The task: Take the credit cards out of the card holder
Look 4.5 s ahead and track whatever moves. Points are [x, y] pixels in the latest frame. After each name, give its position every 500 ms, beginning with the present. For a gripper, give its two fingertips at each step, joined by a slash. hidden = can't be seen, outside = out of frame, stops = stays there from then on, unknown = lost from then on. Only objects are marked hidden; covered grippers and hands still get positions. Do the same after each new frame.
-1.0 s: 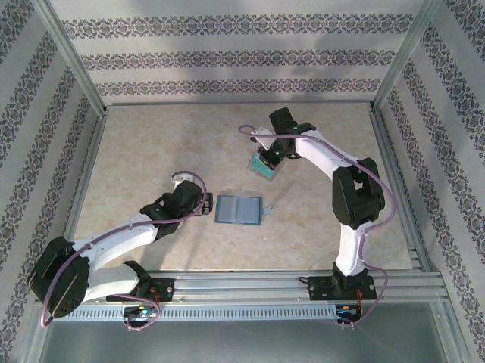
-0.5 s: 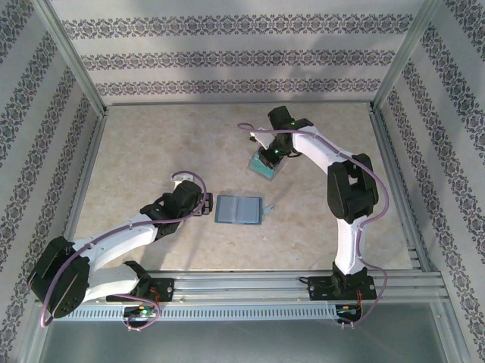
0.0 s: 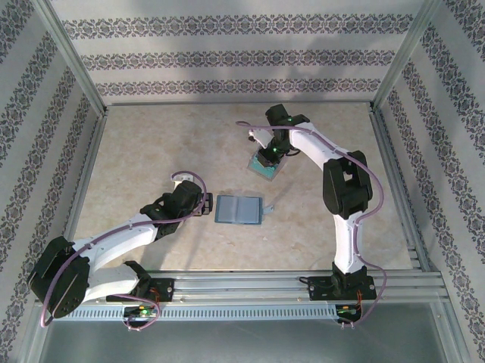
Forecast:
robot's left gripper: [179, 197]/[206, 197] [179, 196]/[206, 197] [173, 193]/[200, 192] [160, 190]/[187, 187] [145, 185]/[173, 181] [132, 174]/[160, 170] [139, 175]/[165, 174] [146, 165]/[171, 167] stops
robot's right gripper: [262, 163]/[264, 161] [261, 165]/[267, 161] [265, 157]/[273, 151] [284, 167]/[297, 162] [309, 179]/[338, 181] [328, 177]/[357, 183] [329, 172]/[356, 177] [320, 169]/[346, 172] [313, 162]/[338, 162] [313, 163]/[338, 163]

